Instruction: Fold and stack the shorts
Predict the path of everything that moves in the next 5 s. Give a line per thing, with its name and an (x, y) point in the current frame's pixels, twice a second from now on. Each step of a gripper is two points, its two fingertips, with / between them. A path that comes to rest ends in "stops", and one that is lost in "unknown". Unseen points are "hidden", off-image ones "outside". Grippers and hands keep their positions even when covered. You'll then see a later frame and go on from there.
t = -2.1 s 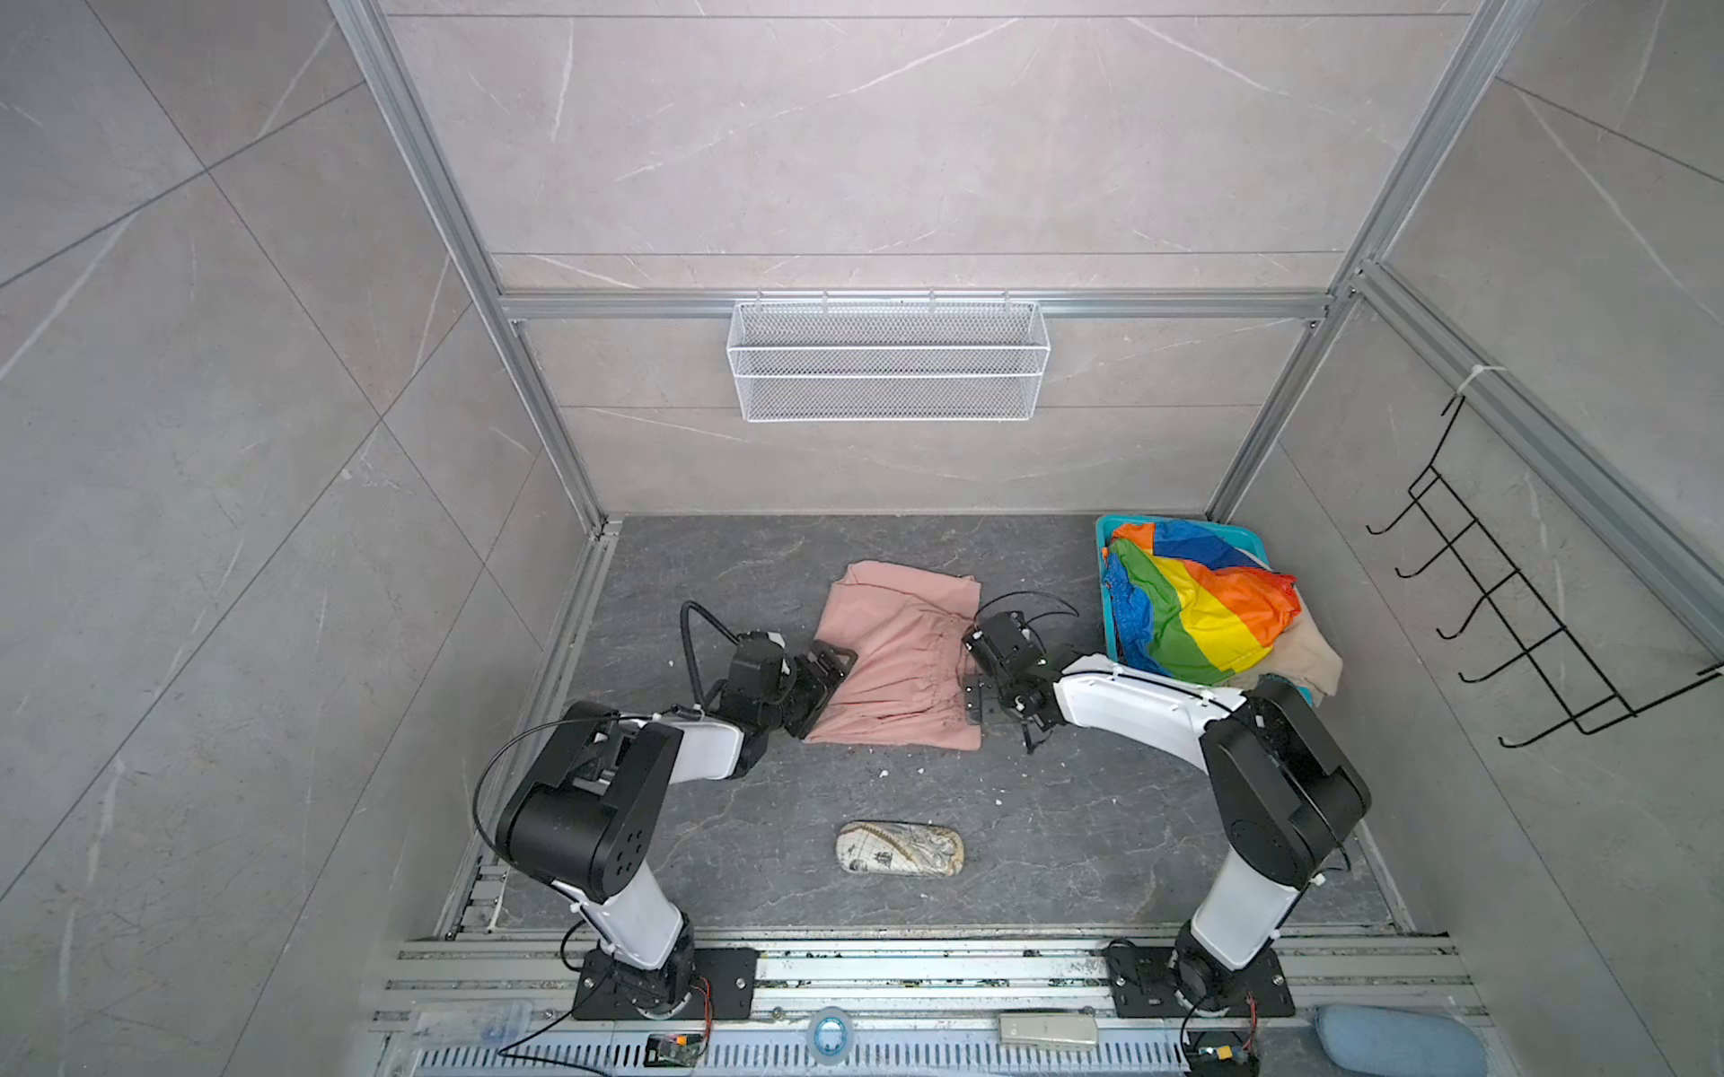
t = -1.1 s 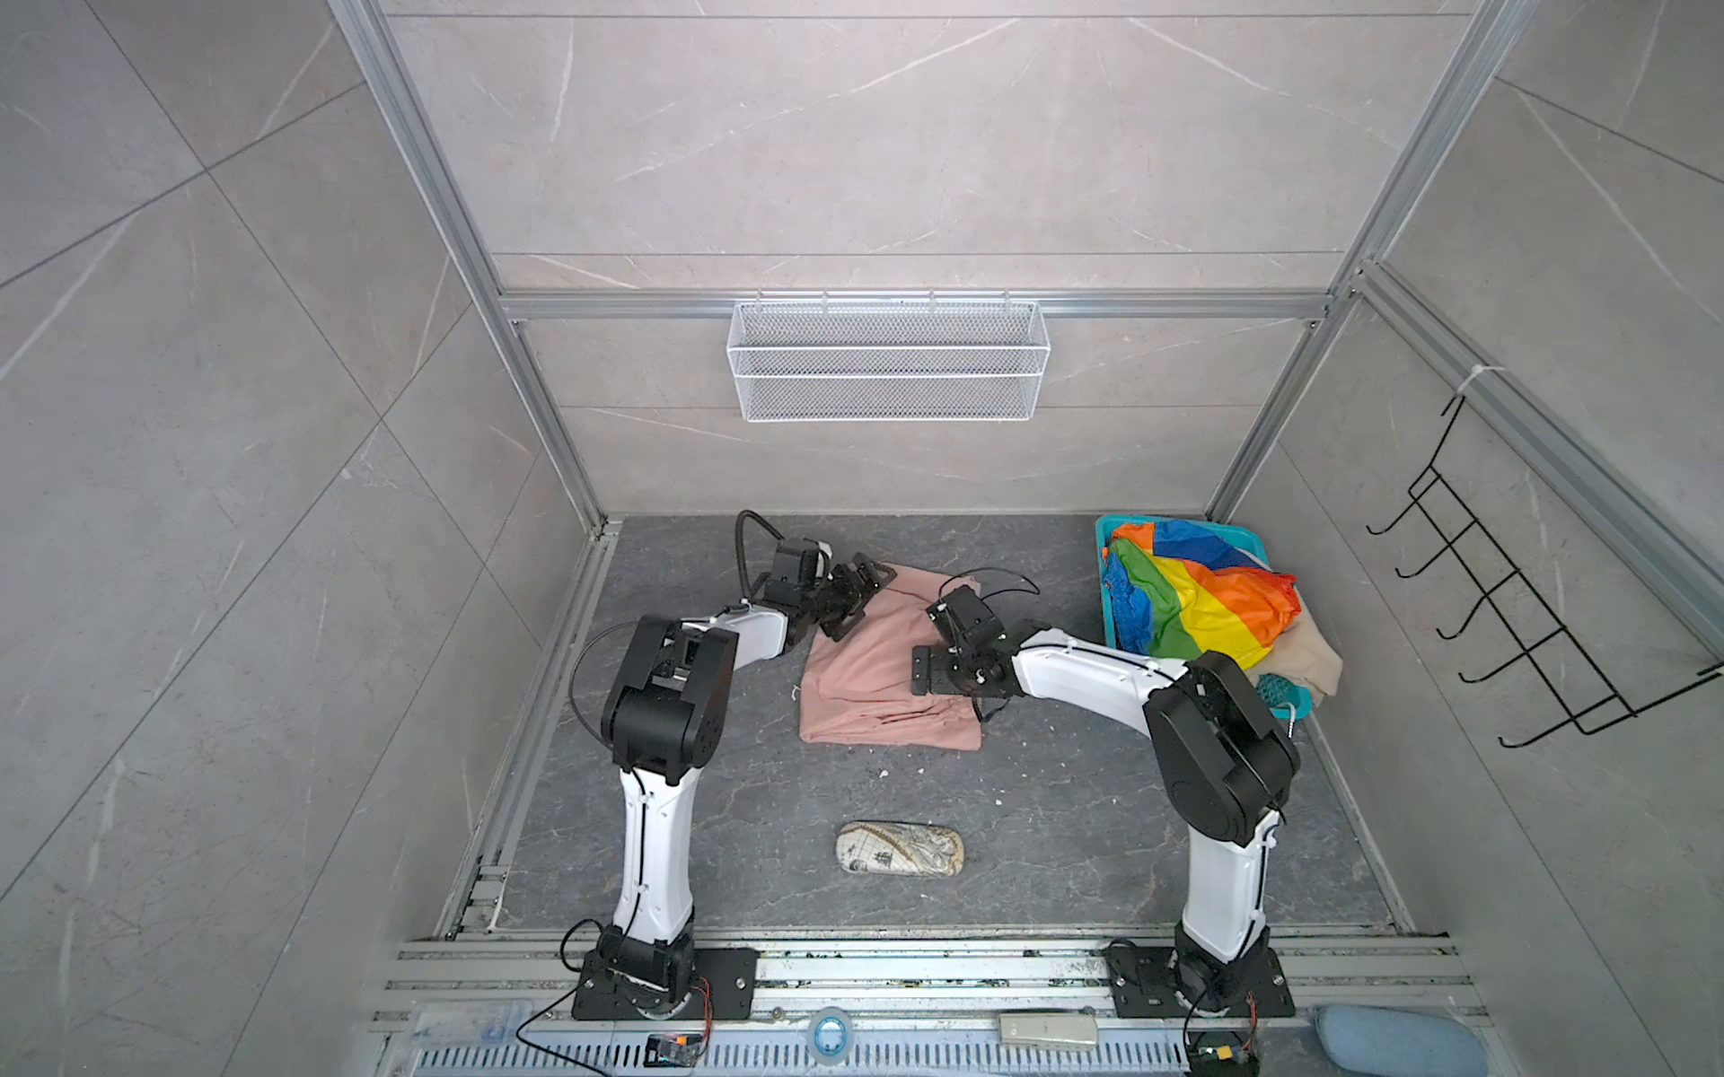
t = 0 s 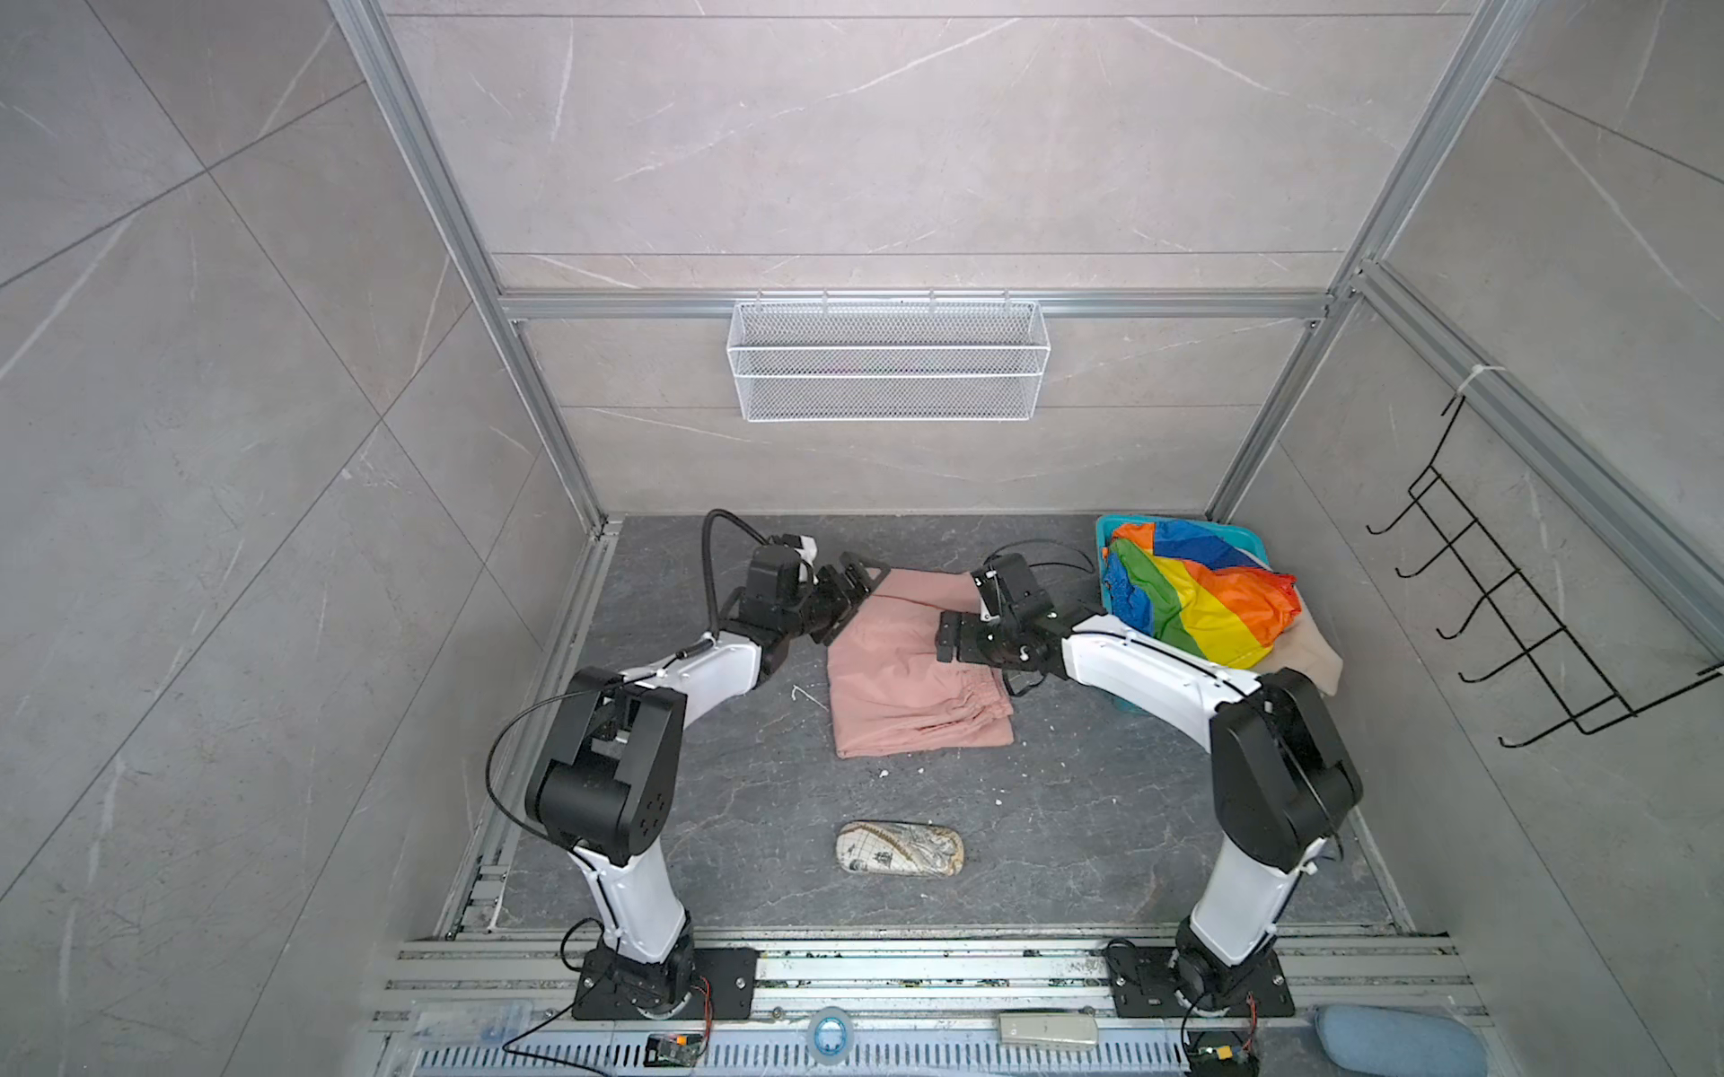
pink shorts: (916, 662) (916, 662) (916, 662) (916, 662) (914, 661) (846, 647) (749, 627) (700, 614) (690, 609) stops
robot's left gripper: (858, 606)/(887, 569) (872, 671)/(898, 632) (811, 612)/(862, 593) (817, 684)/(862, 666) (840, 674)/(863, 667) (788, 631)/(788, 631) (683, 619)/(683, 619) (625, 606)/(625, 606) (618, 600)/(618, 600) (596, 602)/(616, 602) (602, 562)/(667, 552)
robot's right gripper: (938, 641)/(998, 648) (961, 648)/(1019, 657) (972, 657)/(1030, 666) (966, 659)/(1021, 670) (968, 656)/(1023, 668) (968, 656)/(1022, 668) (965, 656)/(1019, 668) (933, 665)/(982, 667) (924, 670)/(974, 668) (921, 675)/(971, 671) (932, 669)/(985, 665)

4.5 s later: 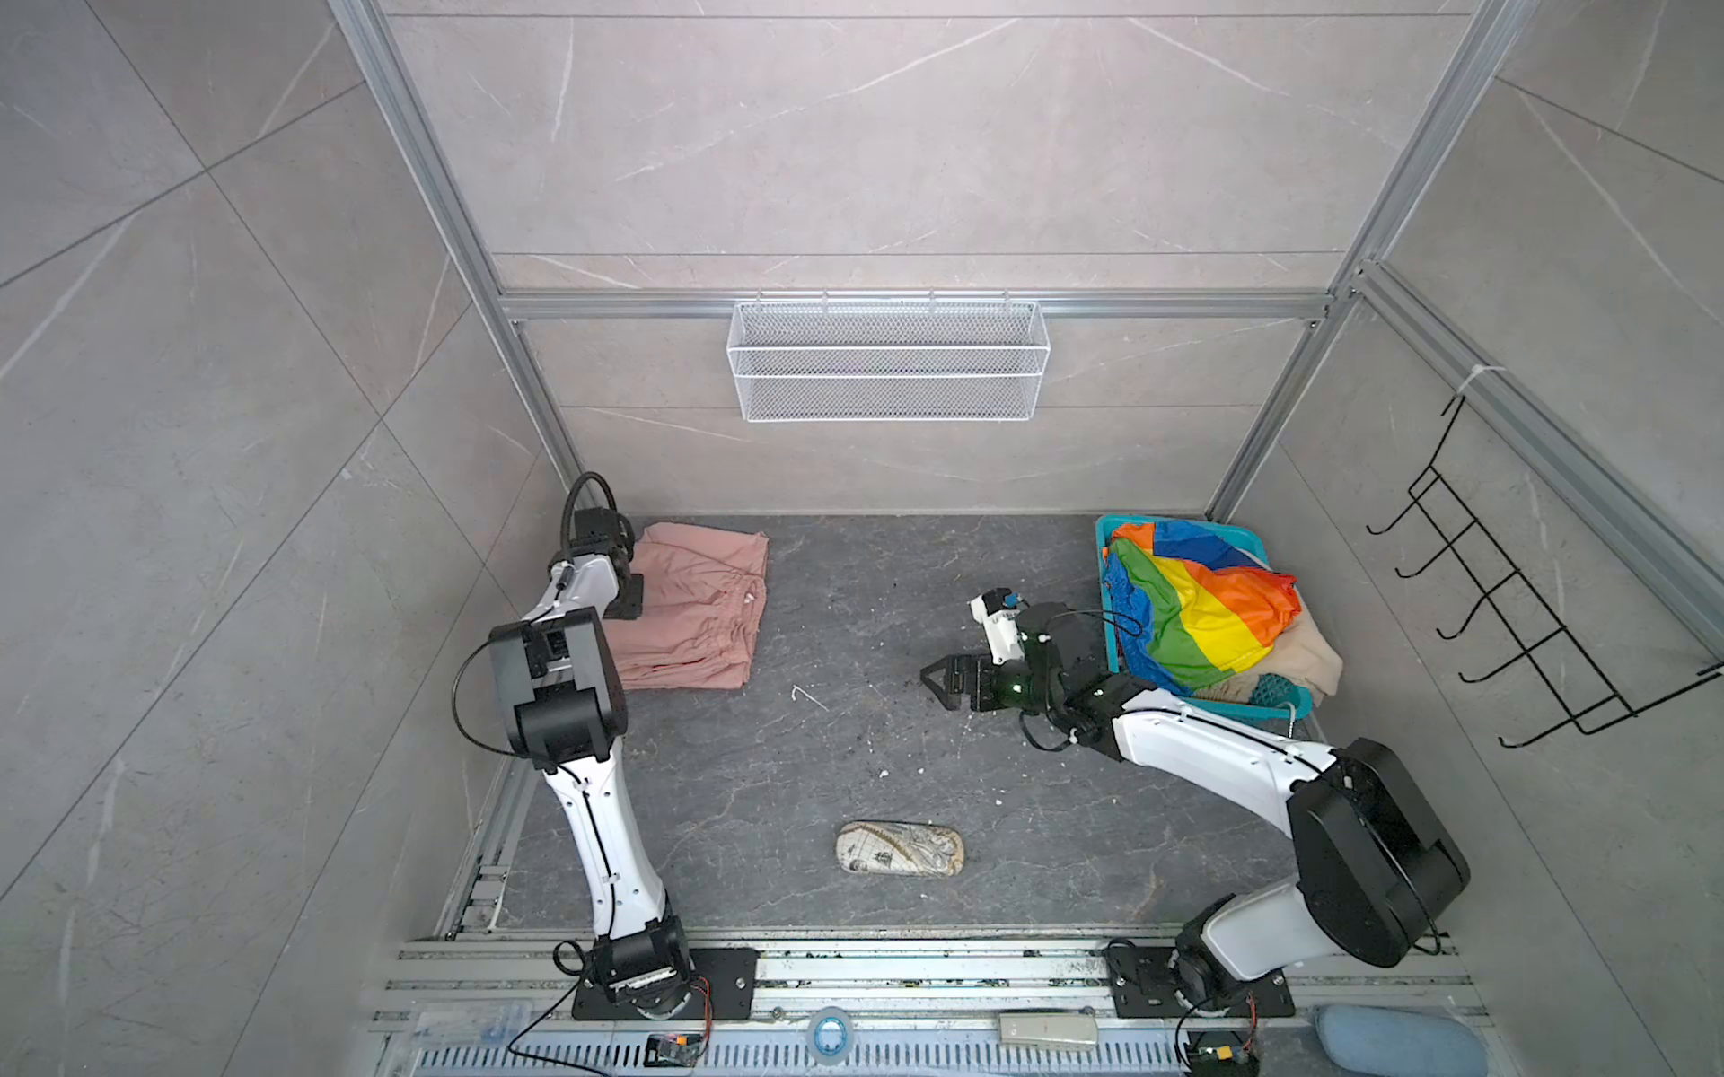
rainbow striped shorts: (1193, 600) (1190, 603) (1187, 605) (1185, 605) (1178, 593) (1142, 555) (1014, 660) (1002, 675) stops
robot's left gripper: (591, 601)/(619, 602) (614, 553)/(679, 544) (897, 532)/(962, 562) (1032, 593)/(1071, 648) (1026, 584)/(1071, 638) (958, 585)/(1025, 619) (814, 616)/(882, 608) (848, 647)/(909, 628) (879, 589)/(945, 587) (886, 601)/(948, 622) (860, 600)/(923, 624)
robot's right gripper: (921, 675)/(971, 671) (937, 666)/(990, 662) (1135, 599)/(1195, 636) (1177, 610)/(1227, 656) (1194, 625)/(1196, 627) (1124, 484)/(1127, 486) (926, 579)/(949, 588) (915, 638)/(951, 650) (934, 643)/(975, 656) (1001, 656)/(1057, 678) (1068, 713)/(1124, 738)

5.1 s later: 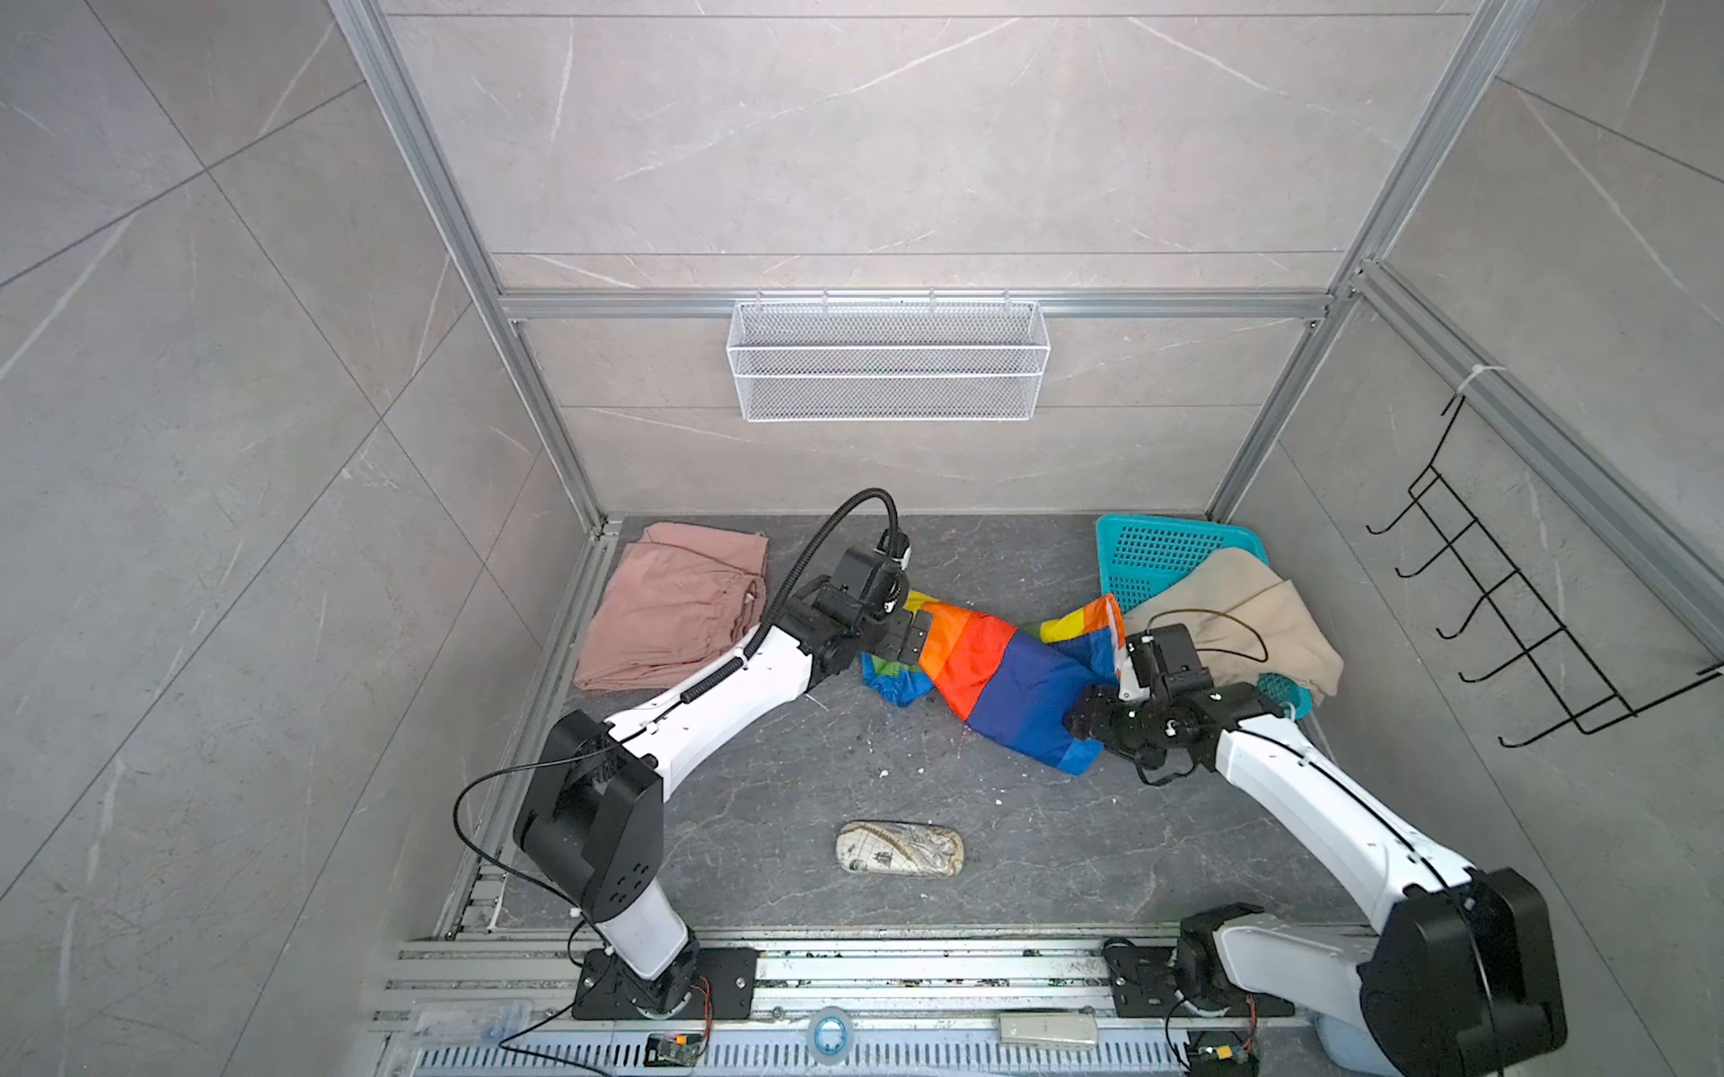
rainbow striped shorts: (999, 679) (1005, 665) (1010, 652) (1016, 638) (1018, 635) (978, 568) (932, 579) (907, 660) (902, 676) (909, 672) (920, 660)
robot's left gripper: (856, 601)/(919, 625) (826, 639)/(887, 658) (848, 649)/(912, 665) (860, 686)/(922, 693) (881, 662)/(903, 664) (812, 536)/(812, 536) (718, 499)/(718, 499) (751, 629)/(793, 594) (745, 638)/(790, 603) (748, 675)/(793, 638) (774, 683)/(819, 648)
robot's right gripper: (1064, 720)/(1109, 741) (1003, 656)/(1009, 658) (1064, 553)/(1069, 557) (1059, 554)/(1064, 557) (1056, 554)/(1060, 557) (1097, 464)/(1099, 466) (1077, 407)/(1080, 409) (1021, 525)/(1067, 544) (969, 688)/(1022, 699) (972, 659)/(974, 660) (1005, 578)/(1052, 597)

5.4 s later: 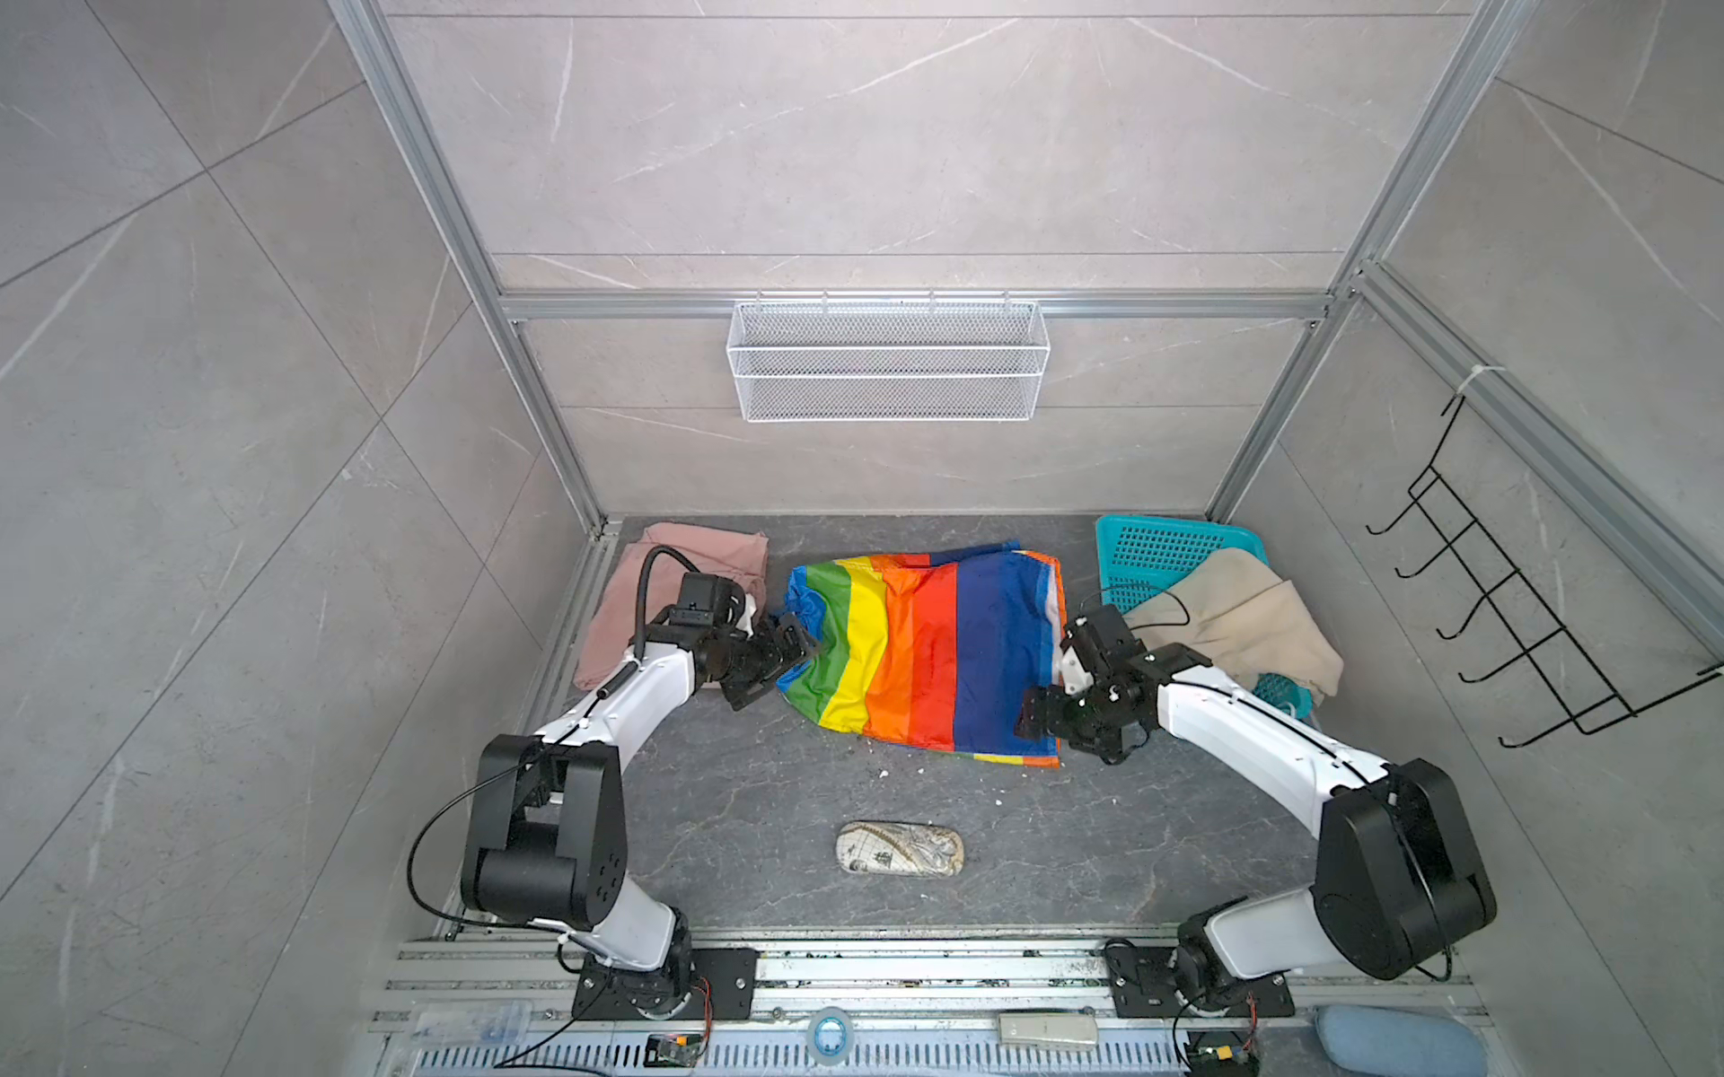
rainbow striped shorts: (929, 649) (929, 649) (929, 649) (926, 647) (875, 615) (875, 625) (875, 627) (880, 614) (891, 596) (910, 607) (916, 614)
robot's left gripper: (775, 684)/(820, 650) (768, 681)/(813, 647) (770, 681)/(803, 655) (785, 666)/(785, 666) (766, 549)/(767, 548) (769, 591)/(770, 591) (769, 606)/(769, 606) (768, 611)/(769, 610) (771, 557)/(772, 557) (789, 584)/(789, 583) (791, 647)/(799, 628)
robot's right gripper: (1015, 730)/(1070, 743) (1024, 762)/(1054, 772) (1031, 757)/(1033, 757) (1036, 742)/(1038, 743) (1063, 593)/(1065, 595) (971, 743)/(1013, 750) (951, 734)/(984, 738) (972, 712)/(974, 712) (1040, 549)/(1042, 550) (1053, 514)/(1055, 515) (1036, 584)/(1038, 585)

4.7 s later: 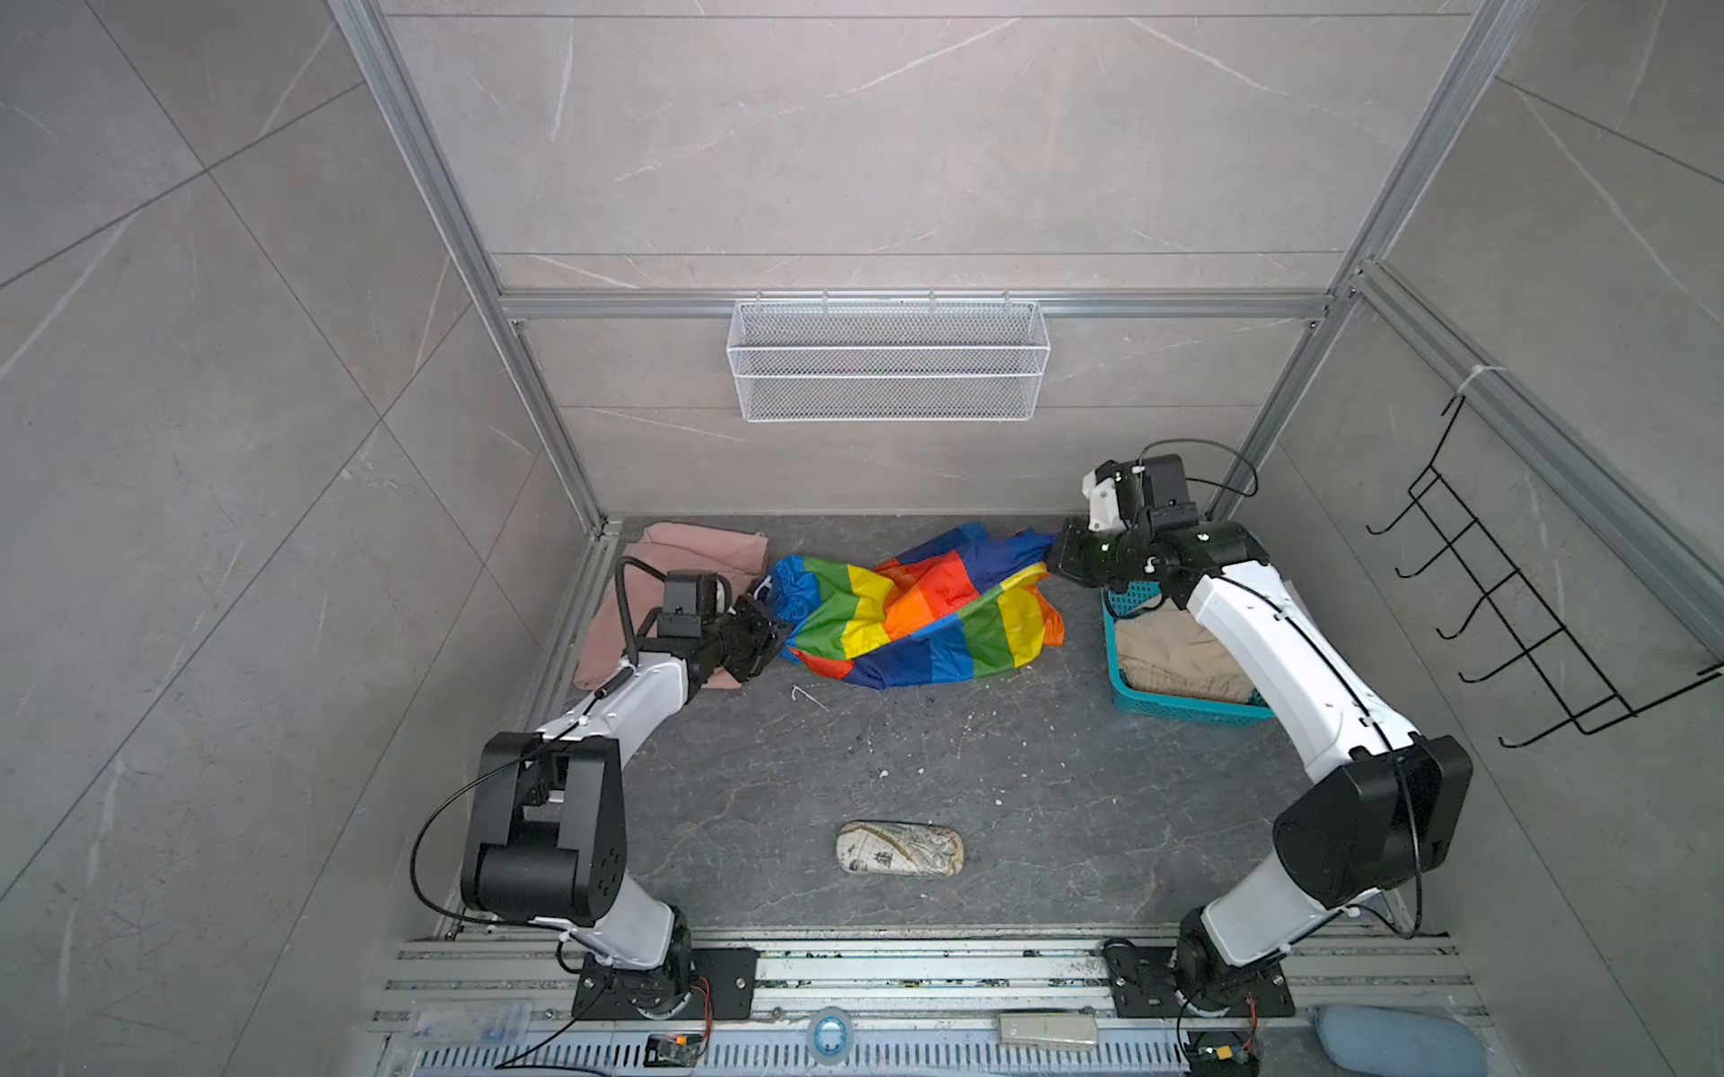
rainbow striped shorts: (916, 611) (916, 614) (916, 614) (916, 614) (916, 614) (915, 615) (914, 616) (914, 616) (915, 614) (970, 544) (1037, 456)
robot's left gripper: (791, 632)/(794, 626) (792, 648)/(800, 624) (800, 606)/(805, 577) (807, 642)/(811, 610) (796, 651)/(799, 618) (776, 656)/(780, 623) (778, 664)/(784, 633) (780, 663)/(786, 642) (780, 614)/(780, 613) (766, 478)/(766, 477) (700, 354)/(700, 353)
robot's right gripper: (1045, 557)/(1047, 558) (1033, 583)/(1035, 584) (1031, 581)/(1033, 582) (1030, 580)/(1032, 581) (1031, 579)/(1034, 580) (1036, 577)/(1039, 578) (1034, 577)/(1037, 578) (1033, 576)/(1035, 577) (1044, 567)/(1047, 568) (1112, 434)/(1114, 435) (1357, 262)/(1359, 263)

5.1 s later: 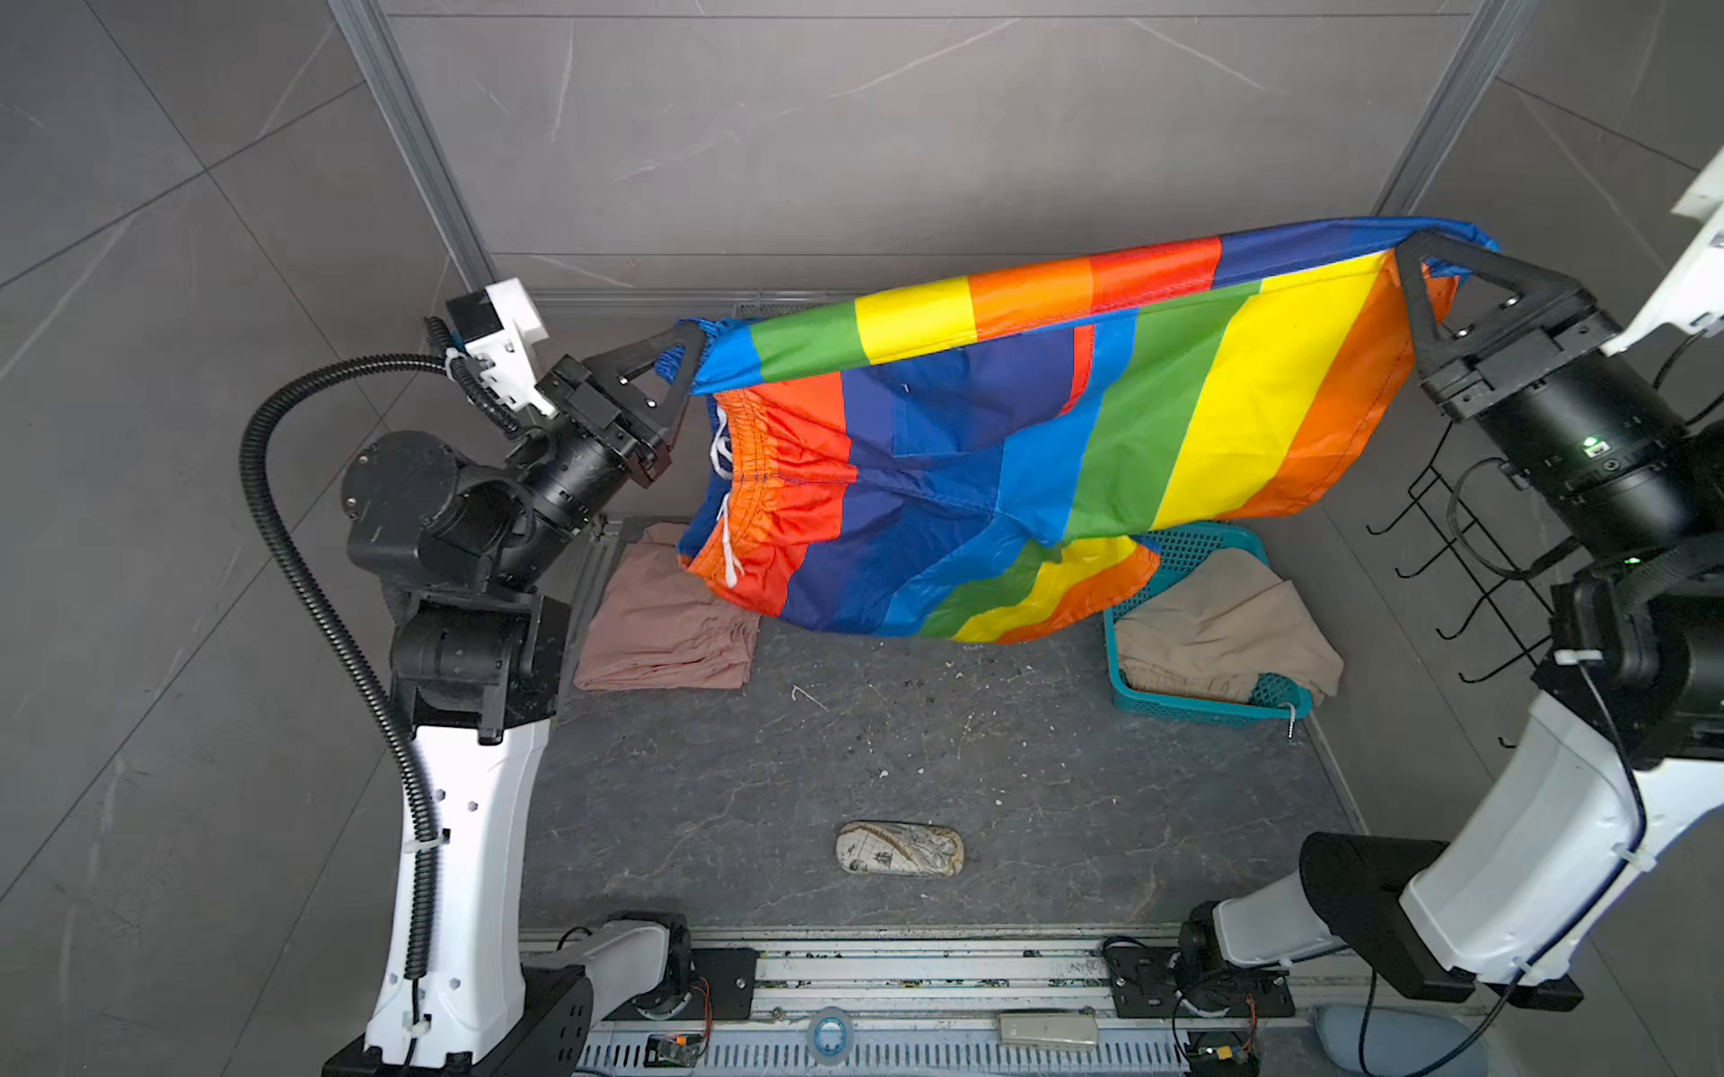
rainbow striped shorts: (1051, 439) (946, 616) (955, 603) (949, 622) (939, 660) (931, 653) (928, 660) stops
robot's left gripper: (690, 338)/(690, 337) (791, 512)/(791, 510) (803, 526)/(803, 525) (782, 551)/(783, 550) (773, 642)/(773, 641) (770, 608)/(770, 607) (769, 663)/(770, 662) (767, 686)/(772, 673) (730, 648)/(761, 602) (763, 598)/(805, 567) (812, 666)/(848, 629)
robot's right gripper: (1387, 242)/(1388, 243) (1092, 423)/(1093, 425) (1077, 428)/(1078, 430) (1076, 524)/(1078, 526) (1061, 711)/(1064, 712) (1054, 682)/(1056, 683) (1063, 738)/(1065, 739) (1056, 750)/(1059, 751) (1023, 679)/(1069, 696) (939, 667)/(989, 680) (936, 713)/(985, 728)

